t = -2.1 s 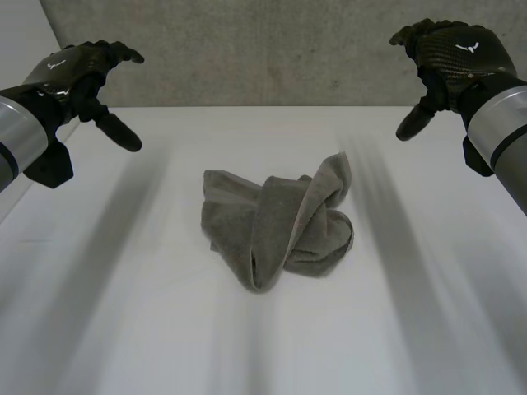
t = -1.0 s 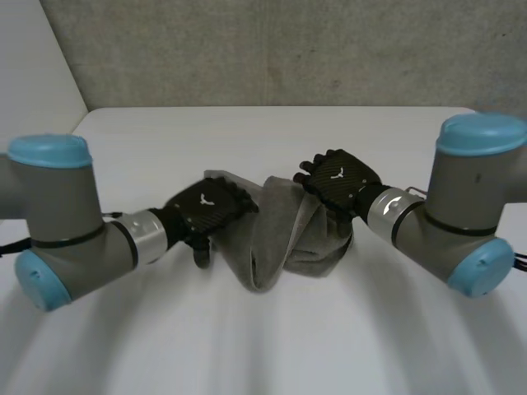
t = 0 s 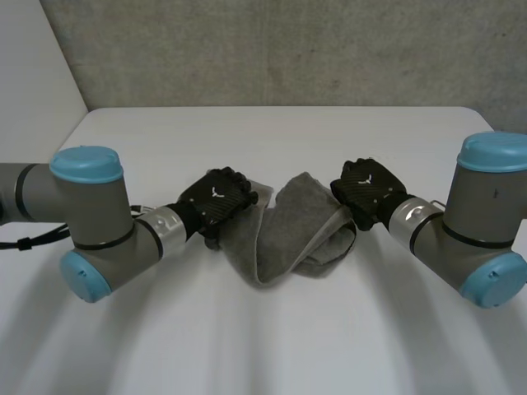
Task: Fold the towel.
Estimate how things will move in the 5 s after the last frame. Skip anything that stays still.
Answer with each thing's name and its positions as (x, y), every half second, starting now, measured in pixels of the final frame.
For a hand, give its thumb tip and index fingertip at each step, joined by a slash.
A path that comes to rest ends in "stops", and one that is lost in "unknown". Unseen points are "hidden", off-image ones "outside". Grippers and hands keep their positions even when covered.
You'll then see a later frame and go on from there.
gray towel: (280, 226) (280, 231) (268, 162) (253, 105) (259, 183) (264, 183) (268, 187) (280, 189) (287, 180) (268, 156) (255, 118)
left hand: (214, 245)/(255, 197) (215, 231)/(245, 197) (216, 222)/(239, 197) outside (169, 230)/(190, 198) (192, 254)/(223, 208) (205, 239)/(226, 204) (179, 199)/(190, 180) (131, 148)/(141, 130) (128, 111)/(138, 91) (124, 115)/(132, 97)
right hand: (352, 219)/(335, 193) (362, 228)/(344, 205) (367, 233)/(349, 212) outside (345, 218)/(325, 191) (346, 193)/(329, 168) (350, 182)/(334, 158) (379, 178)/(364, 156) (411, 149)/(400, 127) (409, 74)/(397, 51) (399, 126)/(386, 102)

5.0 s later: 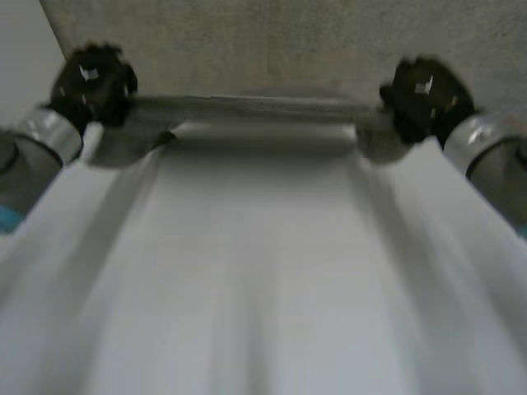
gray towel: (255, 118) (261, 201) (260, 220) (261, 219) (261, 219) (260, 219) (260, 219) (276, 221) (344, 231) (313, 232) (282, 233)
left hand: (124, 115)/(132, 97) (122, 183)/(130, 164) (126, 192)/(136, 173) (137, 195)/(148, 175) (137, 197)/(154, 165) (130, 204)/(153, 146) (133, 215)/(151, 149) (142, 230)/(161, 164) (141, 228)/(162, 161) (171, 220)/(195, 150) (201, 212)/(227, 139)
right hand: (399, 126)/(386, 102) (408, 197)/(396, 175) (411, 188)/(399, 169) (395, 188)/(381, 168) (399, 189)/(378, 154) (417, 210)/(388, 153) (431, 250)/(401, 197) (442, 230)/(427, 206) (510, 196)/(501, 169) (432, 219)/(409, 171) (353, 242)/(318, 173)

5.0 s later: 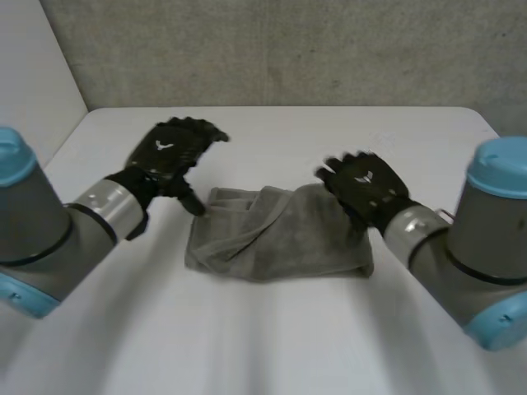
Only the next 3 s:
gray towel: (282, 233) (281, 232) (280, 230) (280, 237) (280, 245) (280, 249) (281, 251)
left hand: (201, 212)/(227, 139) (238, 247)/(265, 182) (189, 224)/(209, 163) (182, 216)/(198, 151) (174, 208)/(187, 138) (196, 205)/(207, 132) (233, 252)/(245, 187)
right hand: (353, 242)/(318, 173) (371, 283)/(335, 224) (368, 273)/(343, 230) (315, 280)/(287, 242) (261, 287)/(231, 254) (291, 276)/(255, 220) (332, 270)/(303, 203)

